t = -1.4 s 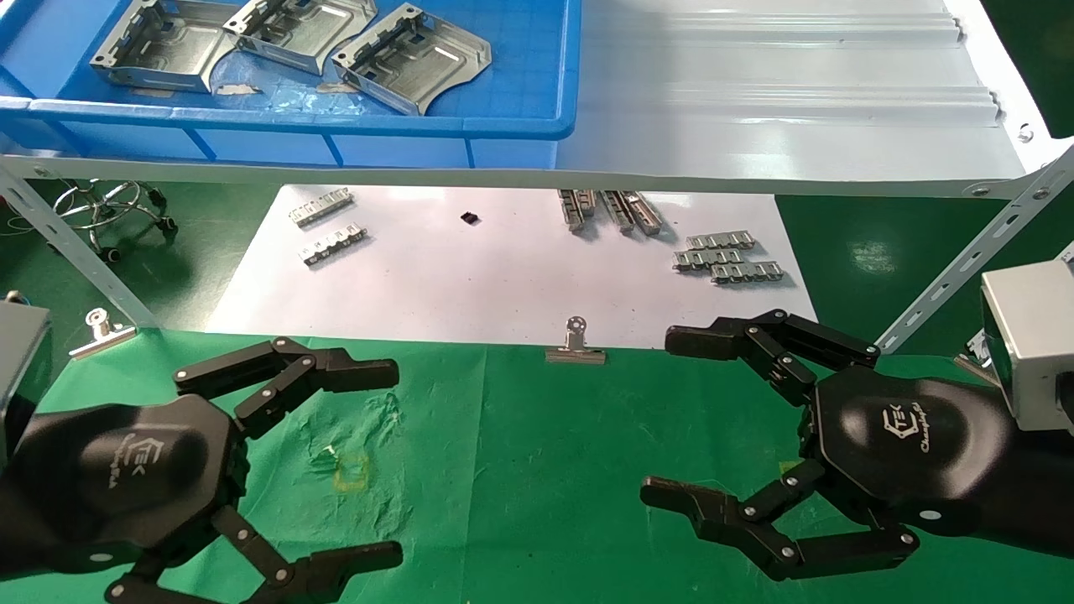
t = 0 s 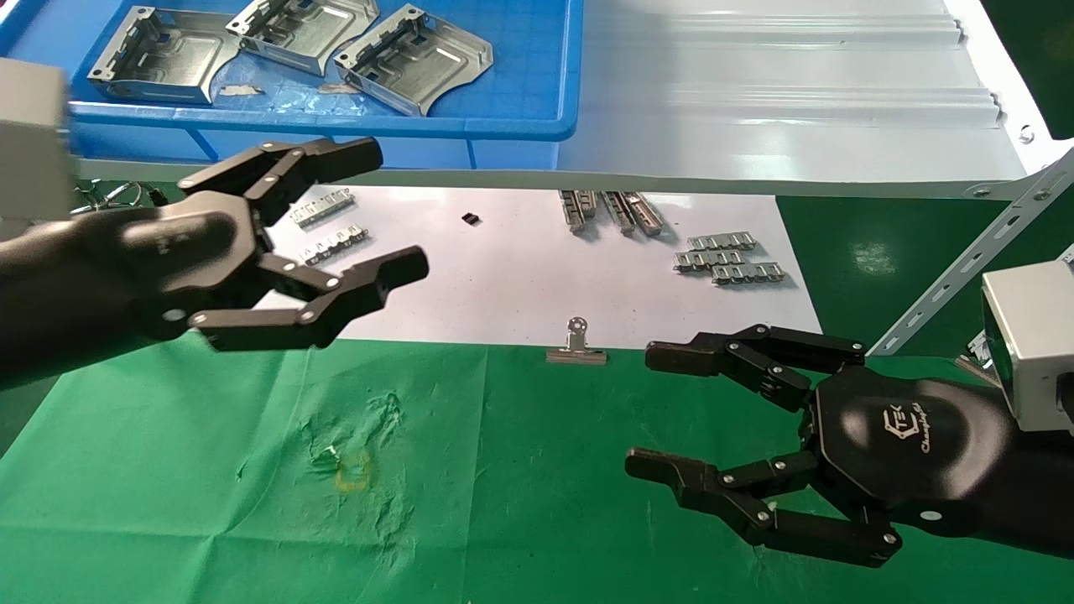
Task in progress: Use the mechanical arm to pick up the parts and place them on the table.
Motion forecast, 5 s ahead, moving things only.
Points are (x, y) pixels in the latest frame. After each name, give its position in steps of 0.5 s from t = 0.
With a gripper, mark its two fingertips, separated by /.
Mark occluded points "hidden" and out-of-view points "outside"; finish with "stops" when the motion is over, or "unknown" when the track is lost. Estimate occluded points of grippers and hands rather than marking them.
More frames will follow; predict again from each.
silver metal bracket: (302, 23) (302, 23) (302, 23) (302, 23) (302, 23) (301, 22) (296, 12) (294, 4) (324, 58) (362, 223) (344, 415)
silver metal bracket: (163, 54) (161, 55) (161, 58) (161, 60) (160, 61) (159, 63) (157, 67) (155, 70) stops
robot's left gripper: (398, 265)/(362, 178) (384, 109)/(333, 51) (343, 22)/outside (294, 11)/outside (286, 19)/outside (278, 18)/outside (268, 10)/(251, 2) outside (322, 0)/outside (338, 240)/(336, 225) (328, 435)/(330, 423)
robot's right gripper: (589, 470)/(605, 360) (580, 434)/(588, 385) (580, 414)/(582, 403) stops

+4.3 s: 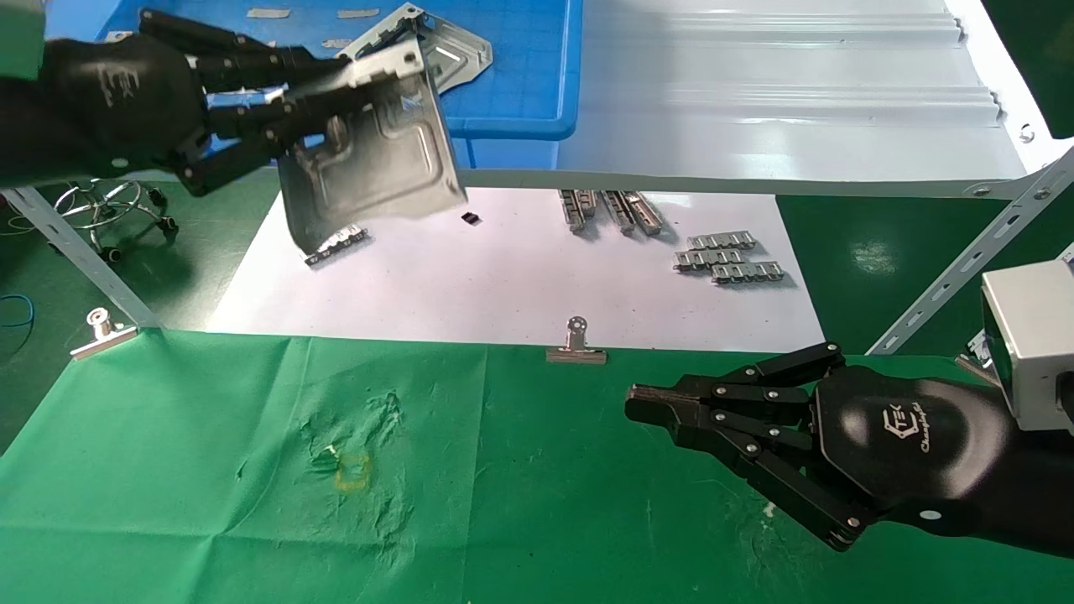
silver metal bracket: (369, 146) (352, 338) (338, 489) (338, 477) (338, 469) stops
robot's left gripper: (335, 124)/(330, 109) (333, 389)/(334, 376) (333, 450)/(335, 438) (332, 450)/(334, 439) (334, 438)/(336, 421) (347, 442)/(348, 396) (363, 447)/(359, 369) (371, 455)/(363, 359) (369, 492)/(365, 375) (360, 575)/(368, 420) (359, 575)/(367, 420)
robot's right gripper: (580, 412)/(582, 405) (580, 412)/(582, 405) (580, 412)/(582, 405) (580, 412)/(582, 405) (580, 412)/(582, 405) (580, 412)/(582, 405) (580, 421)/(584, 396) (583, 451)/(595, 372) (595, 481)/(612, 353) (600, 492)/(619, 348) (600, 492)/(619, 347)

